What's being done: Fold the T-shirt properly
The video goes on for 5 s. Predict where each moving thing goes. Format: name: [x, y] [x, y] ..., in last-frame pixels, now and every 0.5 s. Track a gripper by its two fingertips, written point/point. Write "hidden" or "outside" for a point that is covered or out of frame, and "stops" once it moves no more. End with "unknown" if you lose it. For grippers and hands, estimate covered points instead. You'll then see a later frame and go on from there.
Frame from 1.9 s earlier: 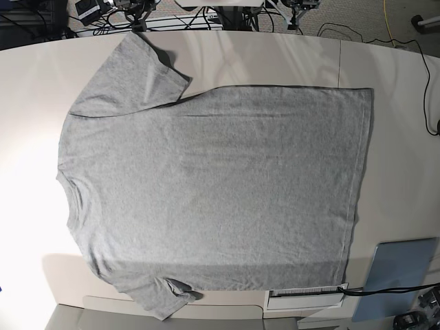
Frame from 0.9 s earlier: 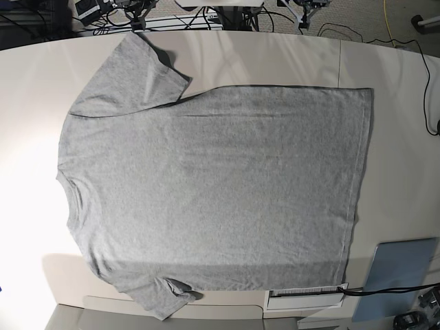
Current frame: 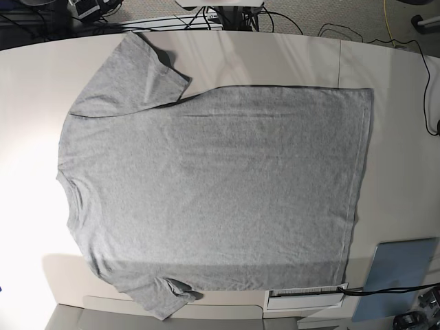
grey T-shirt: [206, 184] [206, 184] [206, 184] [206, 185] [206, 185] [206, 185] [206, 185] [206, 186] [202, 175] [200, 157] [201, 143]
robot's left gripper: outside [386, 80]/[366, 62] [364, 101]/[352, 79] [362, 123]/[351, 102] [354, 104]/[354, 102] [354, 104]/[353, 103] [354, 105]/[354, 103] [354, 104]/[354, 103] [353, 99]/[352, 98] [349, 62]/[349, 60] [360, 50]/[360, 48]
robot's right gripper: outside [59, 35]/[51, 40] [57, 54]/[40, 67] [54, 57]/[37, 70] [75, 48]/[65, 66] [85, 56]/[79, 72] [94, 65]/[89, 82] [107, 88]/[104, 104] [96, 85]/[95, 86] [76, 57]/[76, 58] [81, 39]/[80, 41]

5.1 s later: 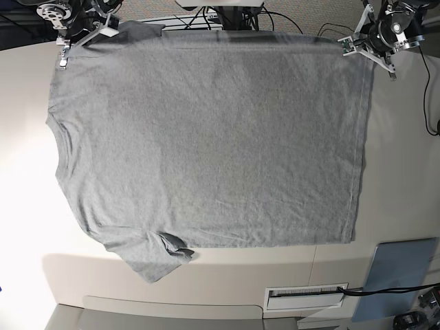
grey T-shirt: [202, 141] [205, 156] [206, 165] [206, 167] [206, 169] [206, 169] [206, 168] [206, 168] [206, 155] [208, 134] [210, 124]
robot's left gripper: [362, 51]/[361, 50] [368, 100]/[367, 99] [364, 120]/[363, 119] [366, 122]/[365, 121] [370, 134]/[369, 133] [383, 137]/[364, 123] [351, 109]/[350, 109] [341, 113]/[340, 113] [356, 85]/[355, 85] [352, 53]/[351, 53] [358, 44]/[357, 43]
robot's right gripper: [79, 42]/[79, 44] [75, 104]/[75, 105] [85, 138]/[84, 139] [93, 151]/[92, 152] [94, 156]/[94, 157] [87, 153]/[79, 166] [79, 130]/[79, 130] [88, 115]/[87, 115] [81, 88]/[80, 89] [86, 71]/[86, 71] [78, 72]/[78, 72]

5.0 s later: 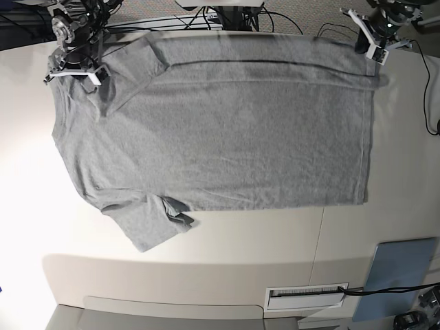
grey T-shirt: [210, 124] [213, 120] [213, 120] [213, 120] [213, 120] [213, 120] [214, 120] [214, 120] [214, 120] [212, 123] [213, 112]
robot's left gripper: [358, 44]/[357, 43] [363, 59]/[358, 56] [389, 134]/[371, 130] [379, 178]/[364, 180] [375, 191]/[361, 192] [357, 191]/[356, 191] [357, 189]/[355, 189] [357, 188]/[356, 188] [357, 189]/[356, 189] [360, 193]/[359, 193] [355, 173]/[354, 173]
robot's right gripper: [78, 72]/[78, 72] [83, 106]/[83, 106] [80, 146]/[66, 154] [77, 164]/[62, 170] [76, 156]/[61, 163] [79, 162]/[65, 169] [98, 193]/[86, 198] [101, 197]/[89, 201] [99, 190]/[98, 190] [79, 199]/[78, 200] [61, 178]/[60, 178]

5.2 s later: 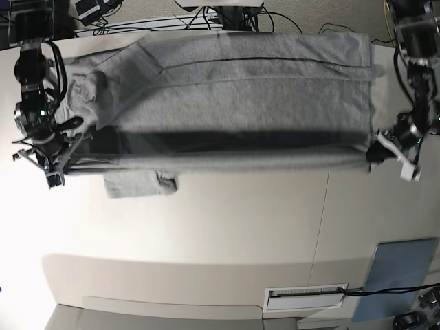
grey T-shirt: [213, 108] [209, 94] [208, 88] stops
robot's left gripper: [372, 164]/[370, 164] [365, 115]/[364, 115] [366, 110]/[364, 110] [369, 111]/[353, 107] [370, 112]/[354, 108] [371, 112]/[354, 108] [371, 112]/[354, 107] [372, 112]/[355, 108] [372, 112]/[355, 108] [372, 112]/[355, 108] [397, 96]/[382, 96]
robot's right gripper: [64, 163]/[62, 163] [55, 120]/[53, 120] [57, 103]/[54, 104] [54, 127]/[45, 129] [95, 155]/[87, 156] [104, 148]/[104, 148] [109, 152]/[109, 152] [130, 87]/[130, 87] [137, 50]/[137, 50] [138, 49]/[131, 54] [126, 76]/[120, 81]

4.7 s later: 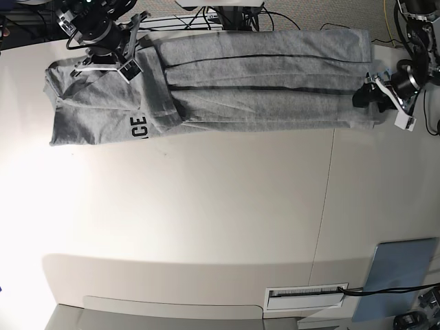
grey T-shirt: [209, 86] [210, 86] [216, 86] [222, 86] [229, 88] [210, 88] [184, 91] [180, 92] stops
robot's left gripper: [372, 110]/[356, 106] [394, 87]/[379, 87] [373, 93]/[362, 99] [356, 103]/[354, 105] [373, 114]/[372, 114] [302, 114]/[301, 115] [217, 116]/[216, 116] [184, 128]/[163, 117] [245, 134]/[222, 119] [276, 134]/[253, 121] [274, 132]/[251, 119]
robot's right gripper: [129, 57]/[123, 62] [126, 81]/[119, 86] [126, 81]/[119, 86] [125, 80]/[119, 85] [119, 84]/[112, 89] [79, 108]/[72, 112] [65, 116]/[58, 119] [66, 114]/[59, 117] [22, 125]/[15, 125] [55, 106]/[49, 107] [57, 111]/[41, 113]

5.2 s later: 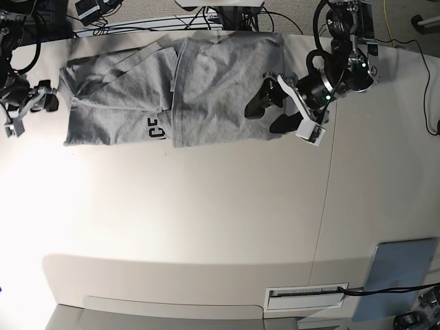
grey T-shirt: [179, 93] [179, 93] [178, 93] [170, 97] [168, 98] [182, 97] [195, 95] [203, 94] stops
robot's left gripper: [271, 132]/[249, 118] [271, 132]/[249, 118] [272, 131]/[250, 118] [283, 119]/[260, 107] [278, 108]/[256, 98] [258, 102]/[237, 92] [256, 101]/[234, 90] [303, 114]/[280, 106] [273, 116]/[253, 103] [260, 77]/[242, 64] [249, 68]/[240, 62]
robot's right gripper: [61, 100]/[46, 102] [89, 95]/[77, 98] [92, 92]/[89, 93] [60, 117]/[58, 117] [125, 116]/[122, 118] [227, 81]/[225, 83] [255, 69]/[246, 78] [243, 79]/[234, 89] [114, 130]/[102, 133] [63, 125]/[52, 127] [63, 123]/[52, 126]

